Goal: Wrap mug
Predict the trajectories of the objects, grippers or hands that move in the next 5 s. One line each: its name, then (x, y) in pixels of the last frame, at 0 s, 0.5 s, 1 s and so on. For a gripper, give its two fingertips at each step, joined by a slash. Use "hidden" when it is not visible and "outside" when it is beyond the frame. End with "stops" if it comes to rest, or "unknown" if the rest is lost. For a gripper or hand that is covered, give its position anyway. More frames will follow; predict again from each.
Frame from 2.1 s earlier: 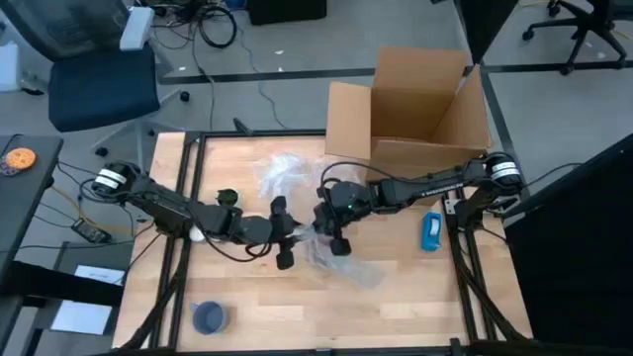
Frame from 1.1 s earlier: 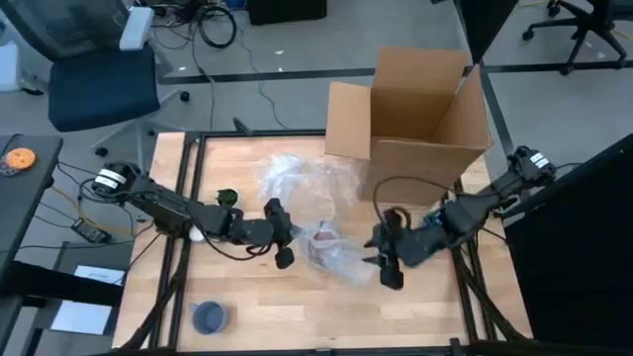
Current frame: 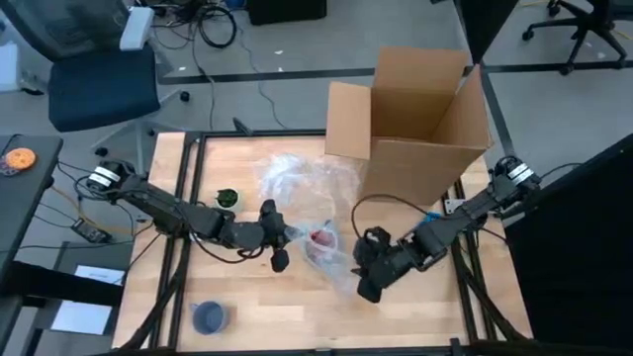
clear bubble wrap sheet: (326, 255) (324, 253) (322, 249) (320, 250) (320, 252) (322, 254) (324, 257) (329, 264) (336, 274) (340, 277) (343, 276)
left gripper: (299, 232)/(299, 236) (298, 232)/(298, 236) (297, 233)/(297, 237) (296, 235)/(296, 239) (296, 235)/(296, 239) (298, 236)/(298, 240) (300, 246)/(300, 250) (310, 254)/(309, 258) (324, 259)/(323, 263) (331, 262)/(330, 266) (334, 262)/(333, 266)
right gripper: (354, 257)/(351, 271) (346, 256)/(346, 261) (322, 229)/(322, 233) (305, 226)/(306, 230) (299, 225)/(300, 229) (308, 227)/(310, 231) (329, 260)/(330, 264) (339, 278)/(340, 284) (342, 275)/(343, 283) (341, 265)/(340, 275) (337, 256)/(335, 268)

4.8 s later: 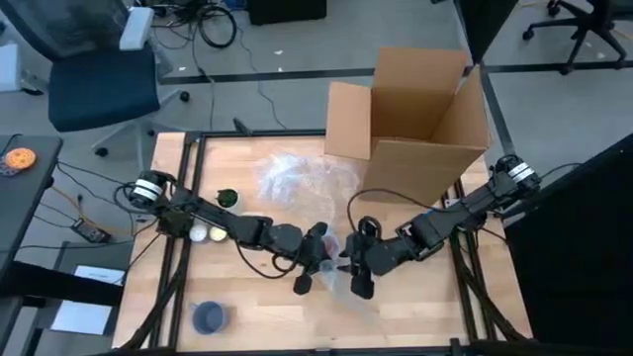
clear bubble wrap sheet: (342, 276) (344, 277) (345, 277) (346, 278) (347, 276) (349, 277) (350, 277) (347, 267) (345, 262) (343, 259) (336, 256)
left gripper: (333, 263)/(332, 267) (334, 261)/(333, 265) (336, 254)/(334, 268) (319, 247)/(316, 259) (286, 247)/(284, 260) (291, 254)/(291, 266) (312, 256)/(311, 267) stops
right gripper: (338, 255)/(336, 268) (336, 257)/(334, 268) (339, 259)/(339, 263) (357, 260)/(356, 264) (368, 262)/(367, 266) (374, 256)/(373, 260) (366, 258)/(365, 262) (347, 250)/(346, 254) (331, 243)/(330, 247) (319, 246)/(319, 250) (309, 239)/(309, 244)

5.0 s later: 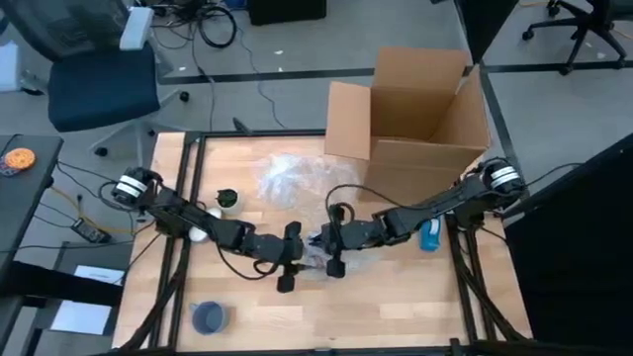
left gripper: (316, 257)/(315, 267) (312, 254)/(311, 265) (308, 251)/(306, 262) (304, 263)/(302, 274) (311, 255)/(309, 268) (314, 249)/(314, 261) (315, 245)/(314, 256) (315, 245)/(313, 252) (315, 244)/(313, 249) (312, 234)/(310, 239) (311, 227)/(310, 232)
right gripper: (309, 239)/(309, 244) (312, 239)/(312, 244) (318, 241)/(318, 246) (321, 243)/(321, 248) (321, 245)/(321, 250) (317, 248)/(317, 254) (315, 250)/(315, 257) (317, 251)/(317, 259) (318, 251)/(319, 261) (351, 283)/(354, 298) (342, 319)/(344, 332)

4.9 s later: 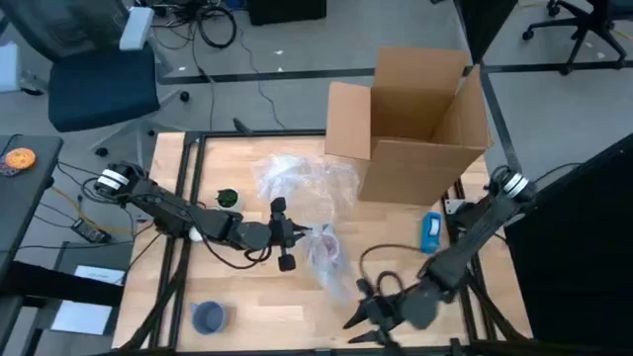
clear bubble wrap sheet: (327, 260) (322, 257) (320, 256) (322, 254) (322, 252) (320, 251) (319, 249) (319, 247) (321, 246) (323, 249) (324, 254)
left gripper: (312, 228)/(310, 233) (310, 221)/(310, 225) (309, 221)/(309, 225) (305, 213)/(306, 218) (303, 208)/(305, 213) (303, 208)/(305, 212) (303, 209)/(305, 213) (303, 211)/(305, 215) (304, 213)/(306, 217) (308, 217)/(309, 221) (315, 227)/(315, 231)
right gripper: (343, 327)/(347, 342) (336, 286)/(333, 293) (324, 261)/(324, 266) (347, 284)/(347, 297) (338, 283)/(336, 301) (327, 264)/(320, 278) (330, 258)/(319, 264) (318, 248)/(314, 251) (316, 241)/(315, 244) (318, 241)/(318, 245) (316, 244)/(318, 248)

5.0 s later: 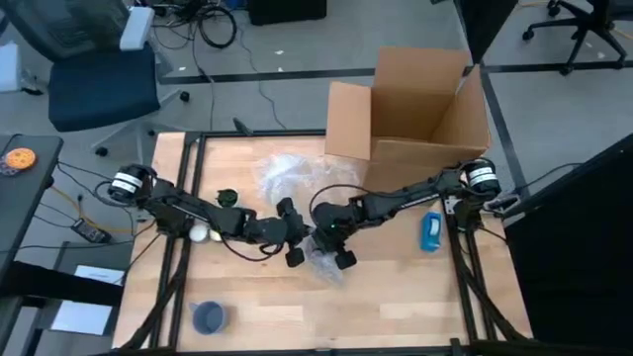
clear bubble wrap sheet: (324, 254) (329, 255) (331, 256) (332, 254) (333, 253) (333, 253) (330, 255) (332, 256) (335, 257) stops
left gripper: (315, 227)/(315, 231) (318, 241)/(318, 245) (324, 253)/(323, 257) (327, 254)/(326, 259) (328, 253)/(327, 258) (328, 253)/(327, 258) (309, 241)/(308, 251) (301, 241)/(301, 252) (311, 246)/(311, 258) (320, 248)/(319, 260) (324, 250)/(323, 261)
right gripper: (316, 244)/(318, 248) (318, 247)/(319, 251) (320, 248)/(321, 252) (324, 245)/(325, 249) (324, 243)/(325, 247) (325, 247)/(326, 251) stops

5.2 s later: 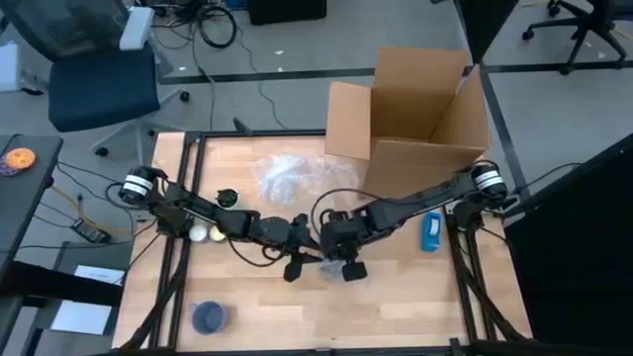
left gripper: (324, 250)/(323, 260) (327, 252)/(325, 261) (327, 252)/(325, 261) (322, 240)/(319, 251) (307, 244)/(305, 254) (303, 244)/(302, 255) (307, 243)/(305, 255) (310, 243)/(309, 255) (309, 244)/(308, 255) (317, 249)/(316, 260) (325, 254)/(324, 265)
right gripper: (329, 248)/(330, 252) (324, 272)/(325, 281) (325, 262)/(326, 267) (328, 254)/(329, 258) (331, 252)/(332, 256) (334, 251)/(335, 255) (332, 252)/(333, 256) (333, 252)/(334, 256) (336, 249)/(337, 253) stops

